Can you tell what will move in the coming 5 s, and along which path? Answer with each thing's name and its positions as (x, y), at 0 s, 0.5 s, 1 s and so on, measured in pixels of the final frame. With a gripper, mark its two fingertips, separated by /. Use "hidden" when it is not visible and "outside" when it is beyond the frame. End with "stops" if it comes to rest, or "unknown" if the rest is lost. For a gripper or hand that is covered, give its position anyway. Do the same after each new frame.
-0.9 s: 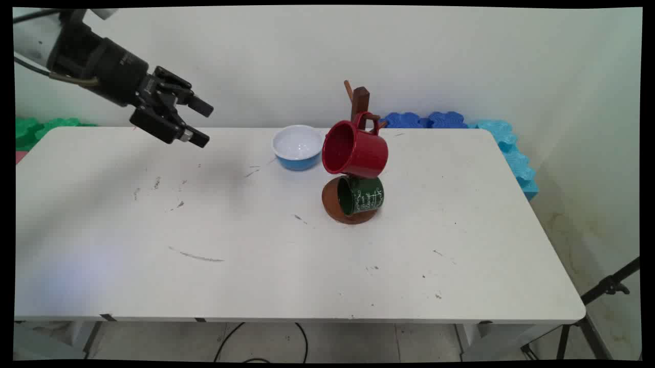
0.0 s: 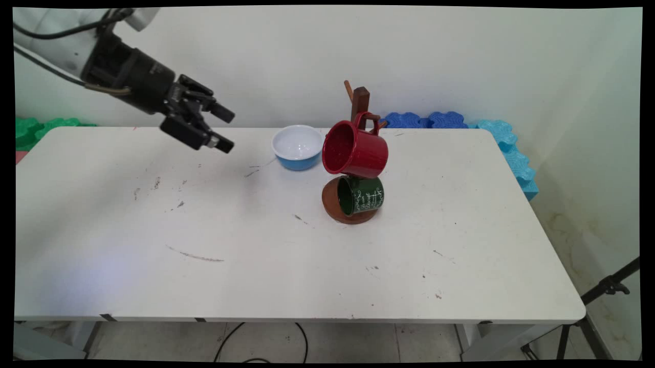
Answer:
black robot gripper: (232, 118)/(231, 148) (273, 121)/(278, 150) (313, 132)/(325, 164) (343, 148)/(357, 181) (356, 156)/(372, 186) (366, 164)/(373, 176) (372, 167)/(375, 171) (375, 164)/(378, 168) (380, 166)/(384, 171) (378, 170)/(382, 176) (353, 173)/(357, 178)

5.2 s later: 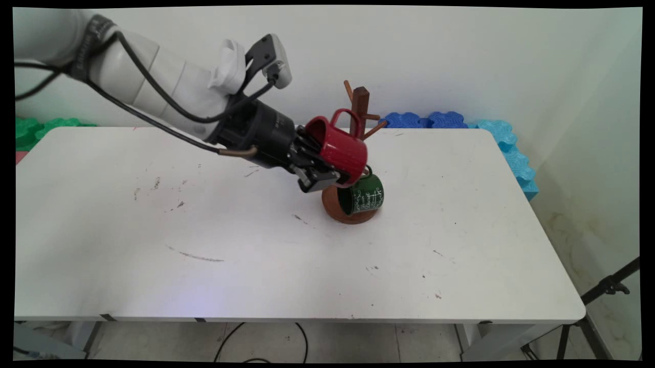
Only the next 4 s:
red mug: (333, 149) (306, 153) (272, 166) (248, 177) (244, 181) (250, 180) (258, 182) (262, 185) (264, 187)
black robot gripper: (343, 174)/(346, 179) (313, 179)/(315, 184) (275, 190)/(276, 195) (248, 200)/(248, 205) (242, 202)/(241, 208) (248, 200)/(247, 205) (256, 201)/(254, 206) (260, 203)/(258, 208) (262, 204)/(260, 210)

